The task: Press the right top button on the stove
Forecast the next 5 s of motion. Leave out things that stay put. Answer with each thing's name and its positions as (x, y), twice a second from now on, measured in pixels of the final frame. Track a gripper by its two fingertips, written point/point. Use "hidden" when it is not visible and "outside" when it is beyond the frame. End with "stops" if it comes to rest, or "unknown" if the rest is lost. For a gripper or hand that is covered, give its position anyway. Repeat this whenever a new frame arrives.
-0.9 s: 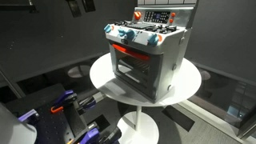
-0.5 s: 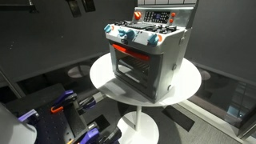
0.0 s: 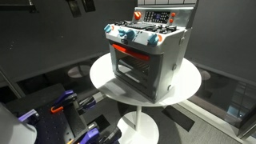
black robot gripper: (77, 16)/(91, 11) (82, 14)/(96, 8) (103, 12)/(119, 8) (125, 10)/(143, 7) (143, 11)/(160, 8) (156, 13)/(174, 10) (166, 13)/(184, 12) (169, 12)/(187, 11) (171, 13)/(189, 11) (173, 13)/(191, 10) (171, 15)/(189, 12)

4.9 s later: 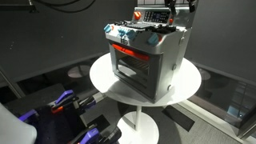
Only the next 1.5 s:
black robot gripper: (174, 15)/(192, 12) (163, 16)/(182, 12) (151, 17)/(171, 14) (138, 21)/(160, 20)

